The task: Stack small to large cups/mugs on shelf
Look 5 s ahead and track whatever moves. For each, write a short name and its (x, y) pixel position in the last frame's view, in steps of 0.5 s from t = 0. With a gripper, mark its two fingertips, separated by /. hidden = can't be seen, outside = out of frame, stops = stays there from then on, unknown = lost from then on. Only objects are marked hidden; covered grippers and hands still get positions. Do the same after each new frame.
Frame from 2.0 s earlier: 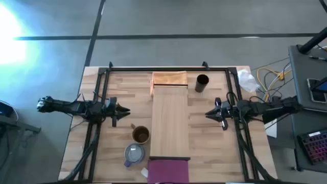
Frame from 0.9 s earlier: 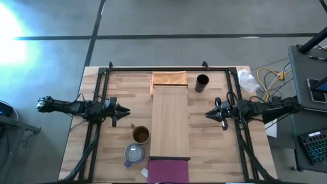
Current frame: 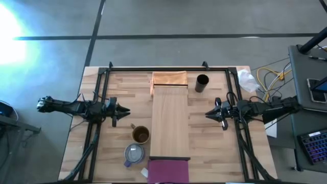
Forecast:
black cup: (202, 83) (202, 83) (202, 83) (202, 83) (202, 83) (202, 83) (202, 83) (201, 84) (201, 85) (201, 84) (183, 94)
robot's right gripper: (205, 116)/(205, 114) (205, 116)/(205, 115) (217, 92)/(216, 92) (219, 68)/(218, 67) (212, 67)/(214, 66) (209, 75)/(215, 73) (207, 81)/(213, 80) (203, 82)/(209, 81) (205, 83)/(206, 82) (208, 79)/(208, 79) (189, 86)/(189, 86)

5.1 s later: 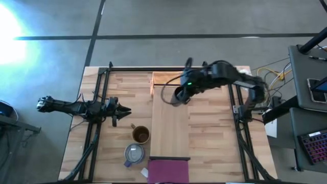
brown ceramic mug: (141, 134) (141, 134) (141, 134) (141, 134) (141, 134) (141, 134) (141, 134) (141, 134) (141, 134) (141, 132) (144, 126)
robot's left gripper: (131, 111)/(131, 112) (131, 111)/(131, 113) (131, 111)/(131, 113) (131, 110)/(131, 112) (131, 106)/(131, 108) (113, 84)/(113, 86) (130, 107)/(130, 110) (142, 122)/(142, 126) (143, 125)/(143, 130) (143, 127)/(143, 127) (144, 117)/(144, 117)
robot's right gripper: (185, 89)/(185, 89) (179, 87)/(179, 87) (177, 86)/(177, 86) (176, 86)/(179, 83) (175, 82)/(179, 78) (179, 74)/(183, 71) (184, 79)/(189, 76) (190, 86)/(194, 83) (200, 94)/(205, 91) (202, 98)/(207, 95) (206, 97)/(209, 95)

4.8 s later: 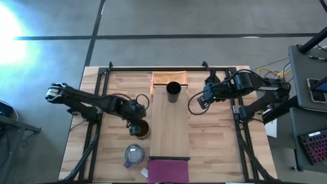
brown ceramic mug: (141, 129) (149, 121) (163, 119) (172, 116) (174, 112) (175, 111) (170, 109) (175, 108) stops
robot's left gripper: (143, 121)/(143, 121) (149, 112)/(149, 112) (170, 109)/(170, 109) (168, 105)/(169, 105) (170, 105)/(170, 105) (169, 104)/(171, 106) (160, 104)/(162, 107) (164, 103)/(166, 106) (162, 107)/(164, 110) (160, 113)/(162, 116) (160, 116)/(162, 119)
robot's right gripper: (203, 97)/(207, 95) (211, 98)/(213, 97) (199, 107)/(199, 107) (191, 115)/(191, 115) (185, 118)/(185, 118) (185, 118)/(185, 118) (186, 118)/(186, 118) (188, 116)/(188, 116) (191, 111)/(191, 111) (187, 101)/(187, 101) (185, 103)/(185, 103)

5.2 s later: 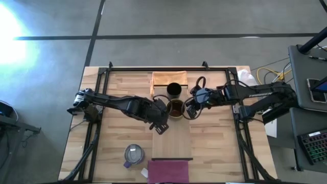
purple lidded mug: (134, 155) (134, 155) (134, 155) (134, 155) (134, 155) (134, 155) (134, 155) (134, 155) (134, 155) (133, 154) (141, 145)
robot's left gripper: (160, 115)/(162, 118) (159, 115)/(161, 118) (155, 121)/(157, 124) (137, 138)/(139, 141) (123, 165)/(126, 167) (126, 171)/(131, 175) (118, 165)/(125, 169) (123, 166)/(129, 169) (126, 165)/(131, 167) (128, 165)/(130, 166) (126, 156)/(128, 157)
robot's right gripper: (185, 105)/(185, 105) (186, 110)/(186, 110) (191, 117)/(191, 116) (196, 125)/(199, 121) (197, 126)/(200, 120) (197, 125)/(200, 118) (197, 125)/(201, 118) (199, 125)/(202, 117) stops

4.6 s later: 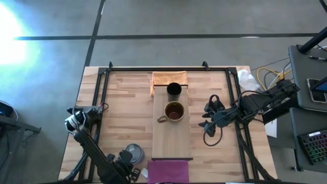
purple lidded mug: (133, 154) (142, 142) (152, 137) (165, 139) (171, 141) stops
robot's left gripper: (129, 166)/(130, 167) (130, 154)/(131, 155) (141, 139)/(142, 141) (152, 139)/(152, 142) (158, 140)/(158, 142) (163, 138)/(163, 140) (165, 135)/(164, 141) (163, 134)/(163, 141) (161, 132)/(161, 139) (150, 129)/(151, 136) (147, 105)/(144, 113)
robot's right gripper: (199, 124)/(202, 117) (200, 124)/(204, 117) (201, 126)/(206, 120) (190, 136)/(193, 132) (189, 140)/(192, 136) (188, 140)/(189, 139) (187, 141)/(187, 141) (187, 141)/(187, 141) (187, 141)/(187, 141) (199, 140)/(199, 140) (217, 121)/(216, 120)

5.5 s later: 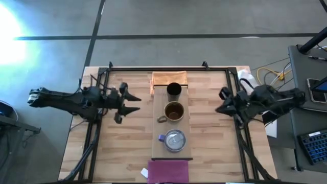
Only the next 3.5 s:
robot's left gripper: (139, 99)/(138, 105) (134, 100)/(134, 105) (130, 104)/(129, 109) (129, 108)/(128, 112) stops
robot's right gripper: (217, 112)/(217, 111) (211, 114)/(211, 114) (210, 116)/(210, 116) (207, 113)/(206, 113) stops

